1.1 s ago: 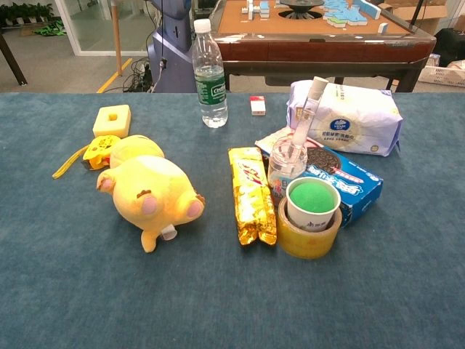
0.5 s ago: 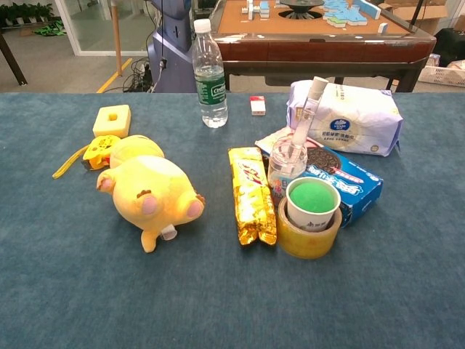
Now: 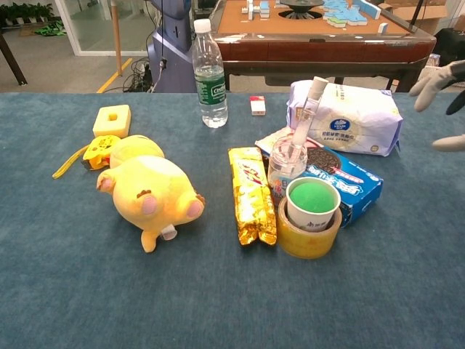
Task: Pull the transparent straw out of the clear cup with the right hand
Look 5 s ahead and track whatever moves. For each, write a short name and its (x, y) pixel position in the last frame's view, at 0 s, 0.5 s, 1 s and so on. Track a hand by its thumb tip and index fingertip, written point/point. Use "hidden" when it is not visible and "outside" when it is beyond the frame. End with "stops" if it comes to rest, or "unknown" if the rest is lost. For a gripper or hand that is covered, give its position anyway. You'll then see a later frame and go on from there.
transparent tube with white stopper: (299, 139) (299, 139) (299, 139) (299, 139) (299, 139) (296, 135) (298, 89) (342, 48) (379, 55) (387, 50) (387, 53)
right robot hand: (434, 145)/(418, 109) (346, 139)/(340, 121) (308, 132)/(302, 119) (297, 135)/(294, 126) (298, 137)/(295, 127) (295, 135)/(298, 121) (299, 86)/(304, 72) (352, 24)/(355, 9) (379, 54)/(383, 35) (390, 44)/(394, 25) (395, 40)/(400, 21)

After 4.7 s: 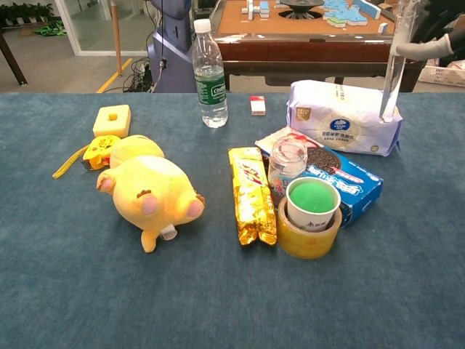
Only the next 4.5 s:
transparent tube with white stopper: (399, 47) (379, 57) (400, 59) (382, 54) (376, 52) (361, 52) (320, 66) (303, 84) (298, 110) (301, 133)
right robot hand: (397, 49)/(402, 29) (393, 34)/(398, 16) (400, 58)/(405, 39) (404, 23)/(409, 7) (395, 23)/(400, 7) (374, 27)/(378, 11) (323, 51)/(329, 36) (305, 77)/(309, 63) (297, 109)/(302, 94) (297, 136)/(294, 107)

